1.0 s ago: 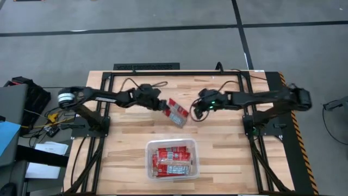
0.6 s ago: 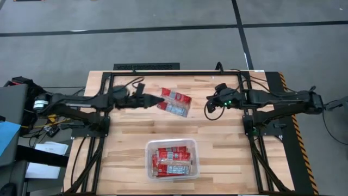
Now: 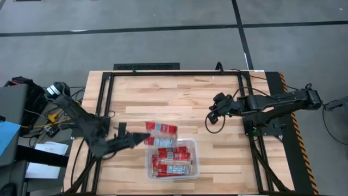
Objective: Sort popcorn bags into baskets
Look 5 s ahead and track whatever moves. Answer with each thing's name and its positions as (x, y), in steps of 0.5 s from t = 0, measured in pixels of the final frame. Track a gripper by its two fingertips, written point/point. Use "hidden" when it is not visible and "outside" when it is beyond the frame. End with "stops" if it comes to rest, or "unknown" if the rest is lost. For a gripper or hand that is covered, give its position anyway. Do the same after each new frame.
red popcorn bag: (161, 134) (171, 151) (173, 160) stops
robot's left gripper: (150, 133)/(150, 133) (162, 151)/(162, 151) (163, 159)/(163, 159) (163, 159)/(164, 161) (153, 153)/(154, 155) (123, 106)/(122, 112) (109, 105)/(105, 110) (119, 135)/(112, 140) (126, 139)/(121, 144) (129, 143)/(125, 148) (129, 143)/(125, 148)
robot's right gripper: (209, 108)/(209, 108) (209, 113)/(210, 112) (211, 115)/(211, 115) (210, 115)/(212, 113) (207, 115)/(209, 113) (226, 101)/(226, 97) (248, 93)/(248, 90) (221, 112)/(221, 109) (217, 118)/(217, 114) stops

